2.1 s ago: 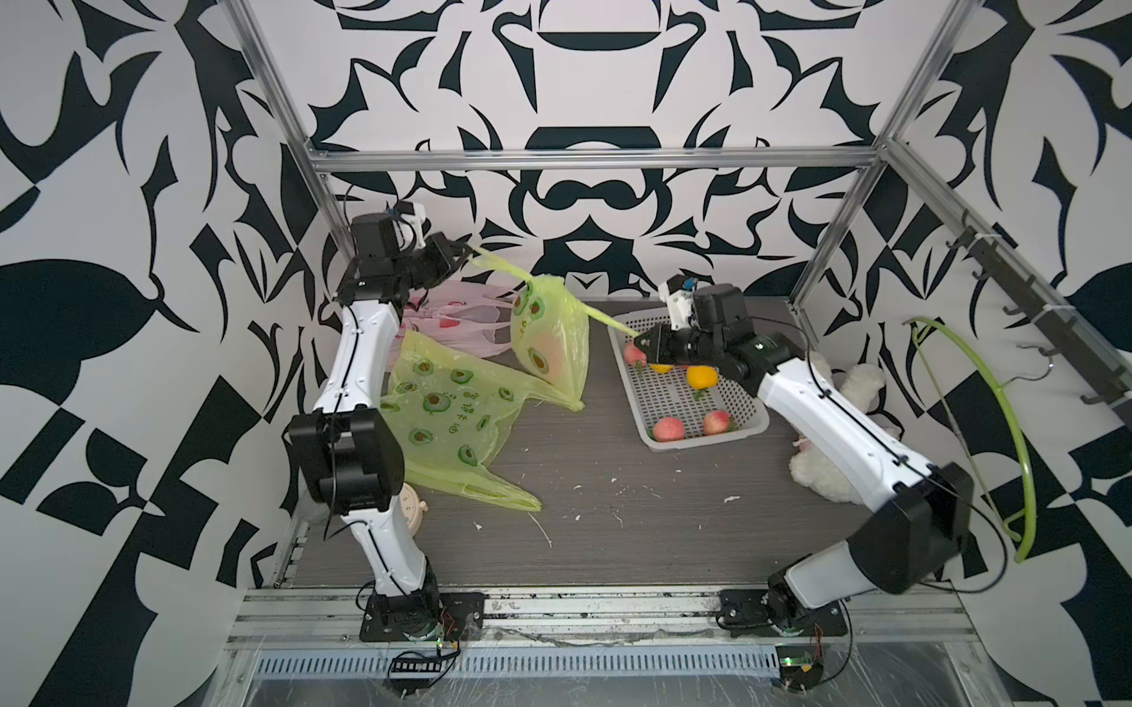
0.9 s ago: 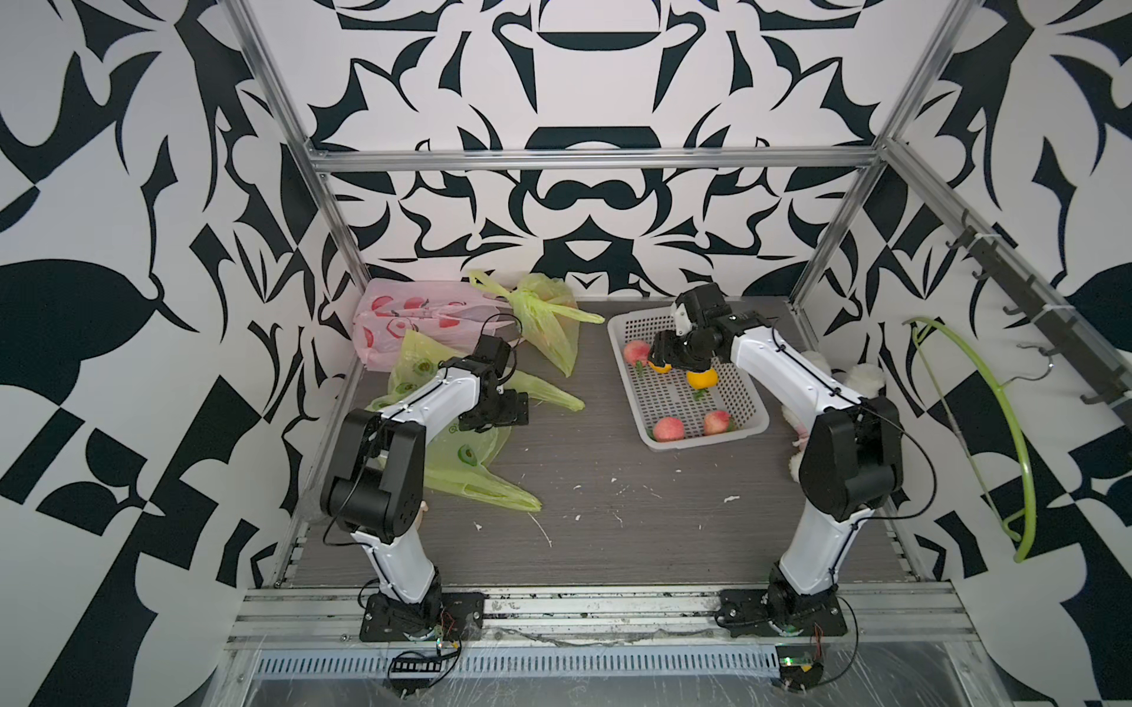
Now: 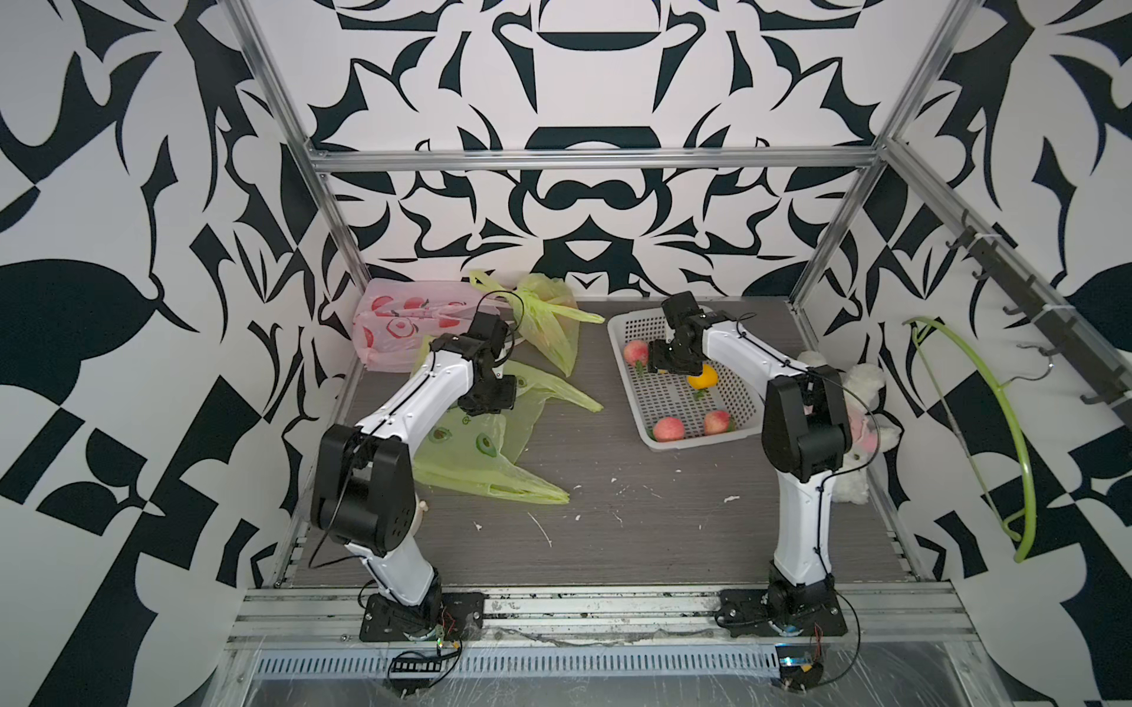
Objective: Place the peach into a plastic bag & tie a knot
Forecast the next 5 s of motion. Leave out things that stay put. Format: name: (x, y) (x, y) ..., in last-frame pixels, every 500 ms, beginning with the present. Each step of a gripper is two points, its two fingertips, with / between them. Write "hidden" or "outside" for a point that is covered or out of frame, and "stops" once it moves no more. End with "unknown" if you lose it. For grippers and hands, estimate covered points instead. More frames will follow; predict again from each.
green avocado-print plastic bag: (486, 430) (516, 430) (533, 420) (547, 408) (555, 405) (540, 405) stops
yellow-orange peach: (662, 359) (657, 357) (626, 364) (589, 373) (547, 424) (528, 421) (525, 421) stops
pink peach: (669, 428) (664, 423) (663, 422) (663, 422) (663, 422) (663, 422) (663, 422) (658, 410) (626, 370) (566, 407) (547, 429)
left gripper: (511, 391)/(511, 398) (526, 389)/(526, 395) (538, 378)/(538, 383) (550, 364)/(550, 369) stops
right gripper: (651, 353)/(653, 369) (649, 348)/(651, 362) (623, 353)/(622, 369) (591, 362)/(585, 380) (607, 355)/(600, 378) (684, 364)/(680, 382) (659, 401)/(656, 418) (655, 397)/(652, 413) (624, 361)/(617, 377) (583, 361)/(577, 380) (654, 342)/(649, 362)

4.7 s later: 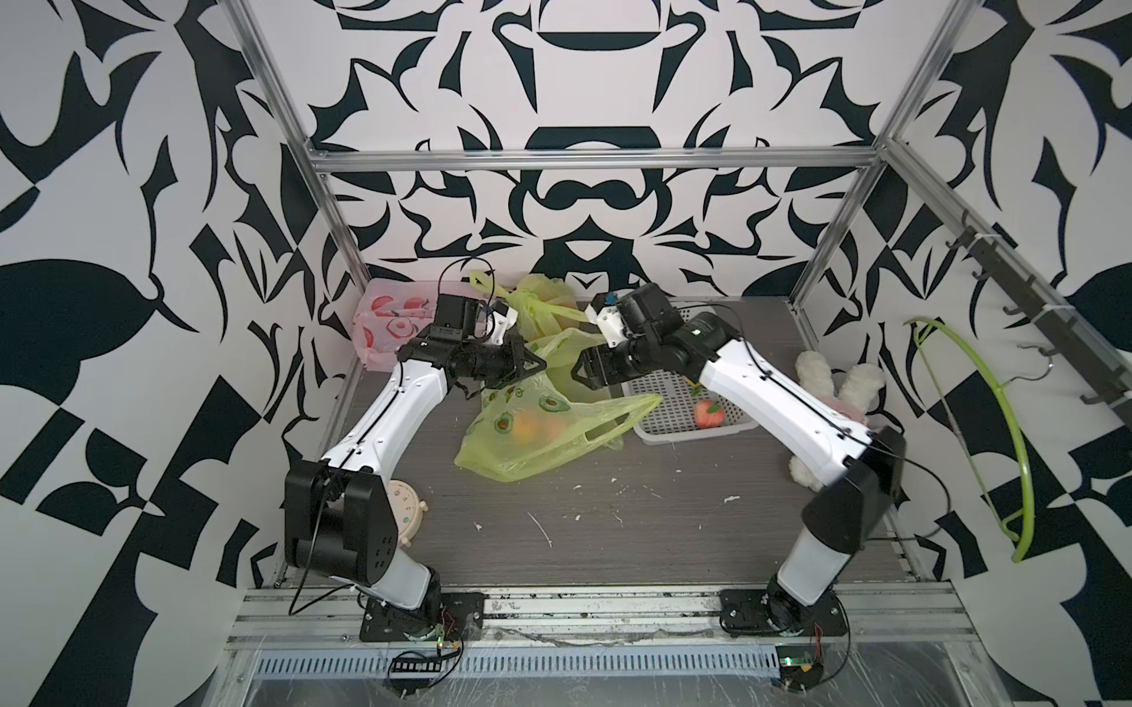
yellow-orange peach: (525, 426) (516, 424) (513, 424) (513, 424) (513, 424) (515, 428) (511, 424) (509, 424) (507, 425) stops
yellow peach with red blush: hidden (699, 373) (699, 373) (695, 369) (637, 352) (591, 387) (605, 414) (592, 437) (587, 440) (584, 442) (570, 426)
right gripper: (580, 357)/(575, 378) (704, 332)/(699, 352) (683, 362)/(685, 380) (683, 357)/(685, 373) (630, 341)/(626, 357) (584, 376)/(578, 394) (623, 371)/(617, 391) (621, 398)/(617, 414) (631, 414)/(629, 430) (627, 429)/(627, 437) (609, 403)/(609, 408)

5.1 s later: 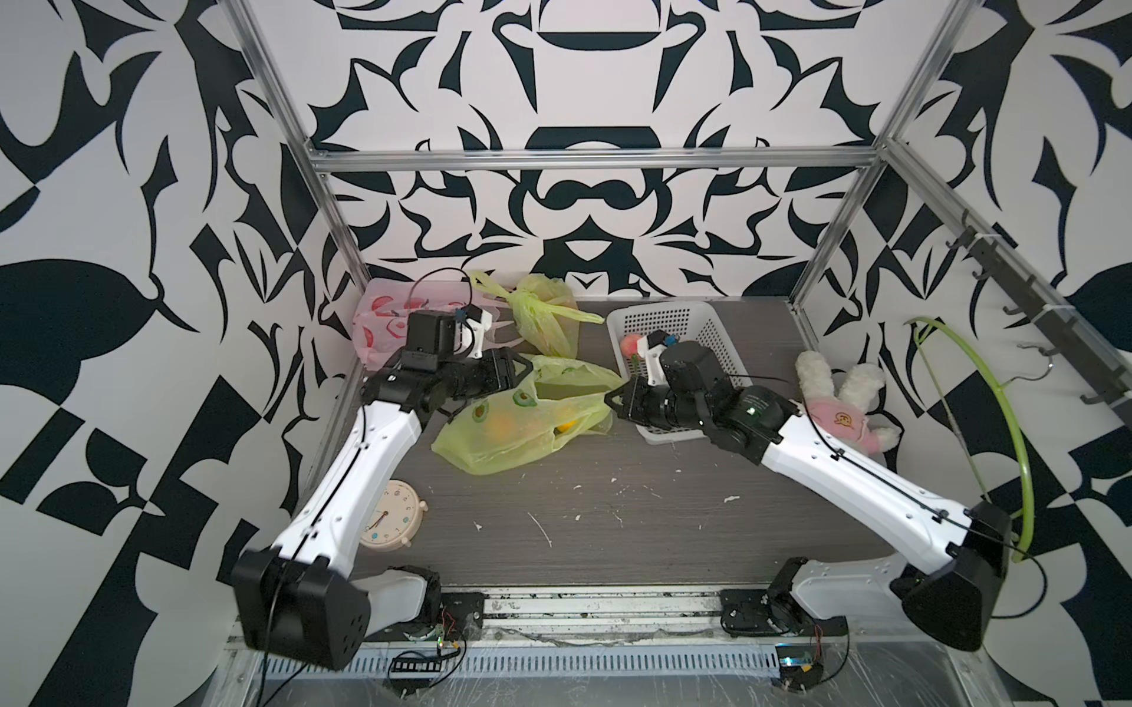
green avocado-print plastic bag: (524, 415) (520, 407) (520, 407) (520, 408) (520, 408) (520, 408) (520, 408) (535, 411) (547, 422) (548, 442) (548, 448)
yellow-orange peach: (499, 426) hidden hidden hidden hidden hidden hidden hidden (585, 439) (575, 463) (573, 463)
pink peach: (531, 428) hidden hidden hidden hidden hidden hidden hidden (559, 461) (556, 478) (555, 476)
yellow peach with red blush: (566, 422) hidden hidden (545, 401) (545, 401) (545, 401) (545, 401) (541, 428) (533, 474) (534, 495) (536, 497)
left gripper: (525, 359)/(529, 371) (536, 394)/(547, 396) (553, 391)/(563, 396) (545, 396)/(553, 401) (545, 394)/(550, 398) (545, 394)/(550, 398) (543, 394)/(549, 398) (515, 371)/(519, 375) (498, 348)/(499, 353) (532, 366)/(532, 370) (547, 373)/(547, 378)
right gripper: (605, 396)/(605, 401) (557, 371)/(557, 376) (557, 371)/(557, 376) (562, 366)/(560, 375) (642, 394)/(640, 410) (633, 397)/(631, 412) (633, 406)/(634, 413) (620, 367)/(620, 373) (587, 345)/(587, 350) (541, 363)/(541, 368) (535, 366)/(535, 371)

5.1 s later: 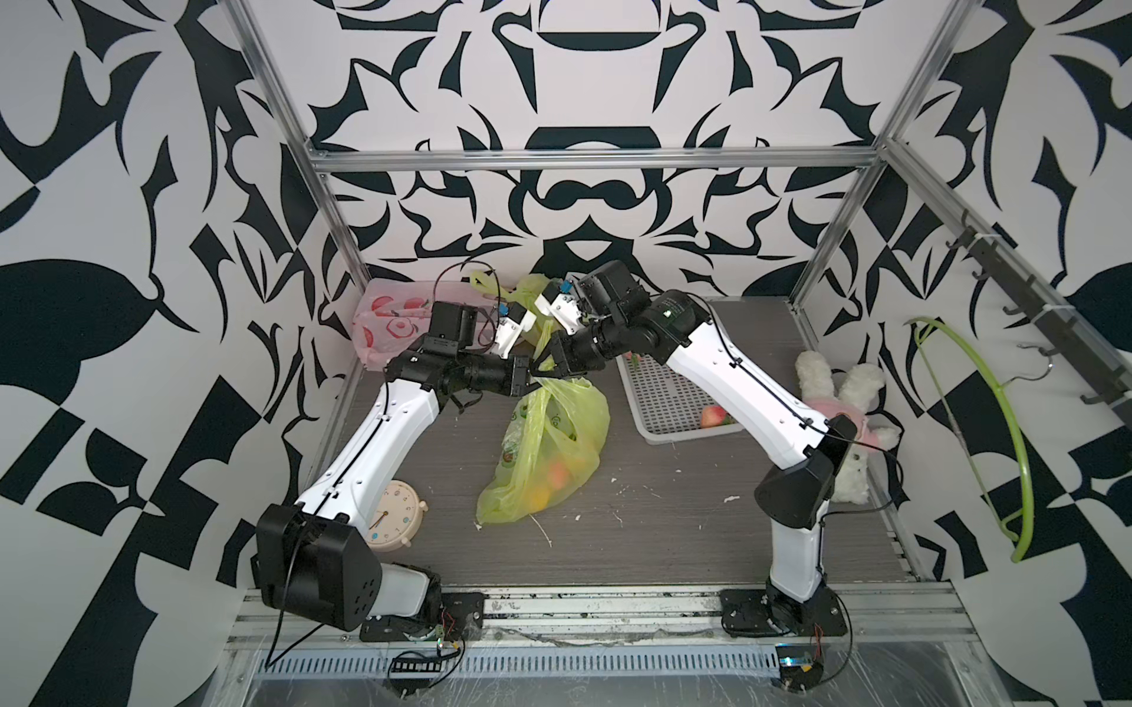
green avocado-print plastic bag: (548, 449) (548, 449) (549, 446) (555, 433) (559, 418) (561, 424) (565, 427) (569, 424) (561, 405) stops
yellow-orange peach: (573, 463) (573, 463) (573, 461) (575, 451) (576, 442) (577, 453) (581, 462) (582, 463) (585, 433) (571, 439) (571, 434)
pink peach: (555, 475) (555, 475) (555, 475) (554, 469) (554, 460) (556, 468) (559, 474) (559, 475) (561, 449) (549, 453) (550, 450)
yellow peach with red blush: (536, 497) (536, 497) (536, 496) (535, 491) (533, 479) (537, 486) (540, 490) (540, 490) (536, 465) stops
left gripper: (550, 375)/(550, 380) (554, 375)/(552, 385) (555, 377)/(554, 386) (563, 384)/(563, 390) (572, 381)/(572, 386) (574, 384)/(574, 390) (575, 385)/(575, 390) (577, 384)/(577, 389) (554, 371)/(554, 376) (542, 352)/(542, 357) (537, 349)/(537, 355)
right gripper: (534, 366)/(534, 371) (538, 368)/(538, 373) (543, 363)/(543, 369) (564, 341)/(564, 346) (561, 320)/(561, 325) (561, 322)/(561, 328) (559, 328)/(559, 333) (539, 335)/(539, 341) (518, 313)/(518, 318) (508, 307)/(508, 312) (542, 295)/(542, 303)

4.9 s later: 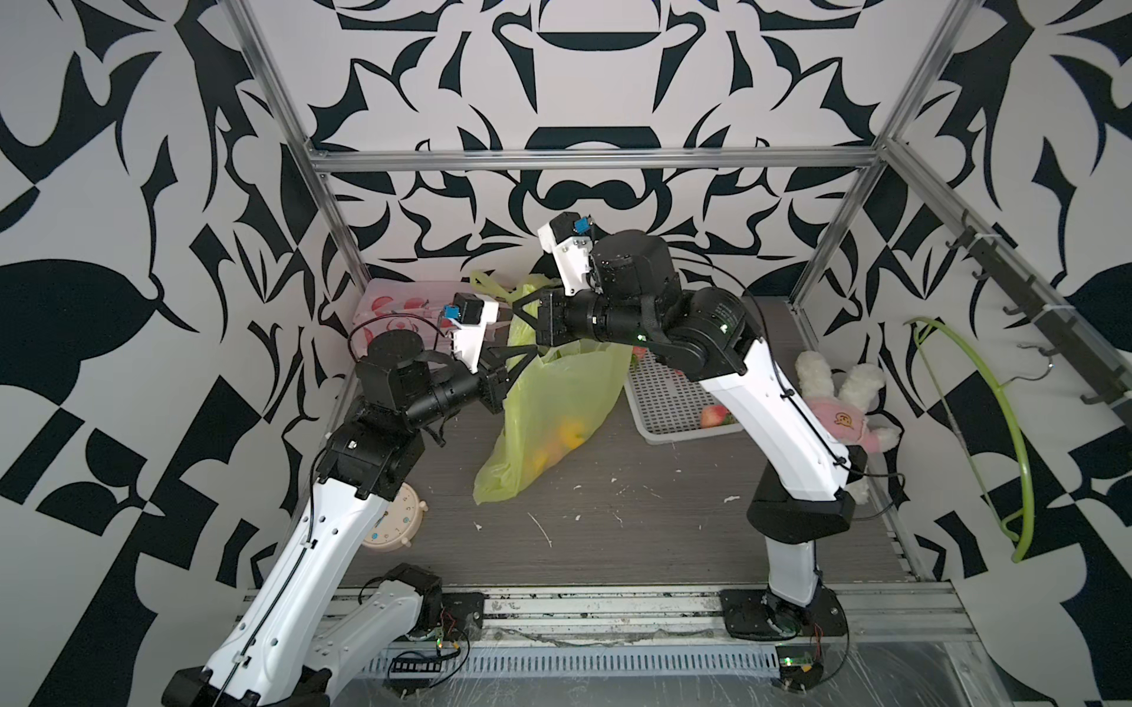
green avocado-print plastic bag: (552, 408) (559, 399) (557, 405) (559, 405) (575, 429) (575, 441) (565, 446) stops
yellow-orange peach: (571, 433) (568, 438) (566, 445) (570, 444) (599, 485) (607, 495) (602, 483) stops
pink peach: (550, 449) (548, 452) (547, 456) (550, 456) (572, 493) (575, 502) (566, 493) stops
yellow peach with red blush: (532, 465) (531, 463) (529, 467) (532, 468) (545, 494) (547, 499) (541, 491) stops
left gripper: (536, 348)/(536, 353) (540, 353)/(540, 359) (541, 357)/(541, 362) (536, 359)/(536, 364) (538, 352)/(538, 358) (547, 357)/(548, 365) (558, 369)/(561, 382) (562, 373)/(566, 385) (577, 384)/(577, 389) stops
right gripper: (513, 304)/(513, 309) (656, 260)/(660, 276) (610, 272)/(610, 285) (623, 286)/(623, 292) (640, 313)/(640, 318) (611, 328)/(611, 333) (551, 336)/(551, 341) (545, 339)/(545, 345) (540, 339)/(540, 345) (536, 345)/(536, 350) (546, 338)/(548, 344)

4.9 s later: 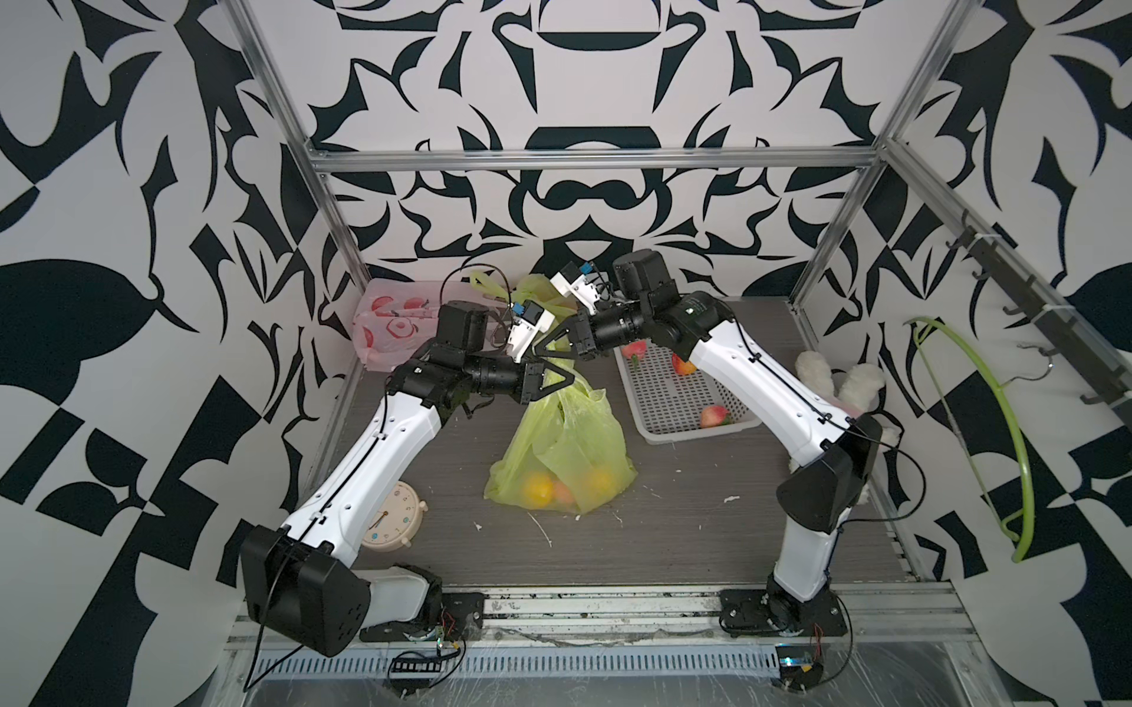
yellow peach with red blush: (540, 488) (540, 486) (540, 487) (540, 488) (539, 488) (539, 490) (538, 492) (538, 495) (541, 504) (546, 510) (554, 516)
left gripper: (575, 376)/(575, 382) (575, 376)/(575, 382) (576, 383)/(576, 388) (577, 387)/(577, 392) (575, 386)/(575, 392) (564, 381)/(565, 390) (553, 375)/(556, 388) (543, 373)/(547, 388) (537, 379)/(539, 394) (539, 388)/(540, 399) (548, 394)/(548, 399)
right gripper: (536, 346)/(538, 352) (585, 306)/(587, 315) (561, 307)/(563, 315) (550, 308)/(555, 319) (557, 314)/(568, 332) (554, 337)/(561, 351) (551, 360)/(554, 369) (547, 380)/(547, 385) (539, 386)/(539, 392) stops

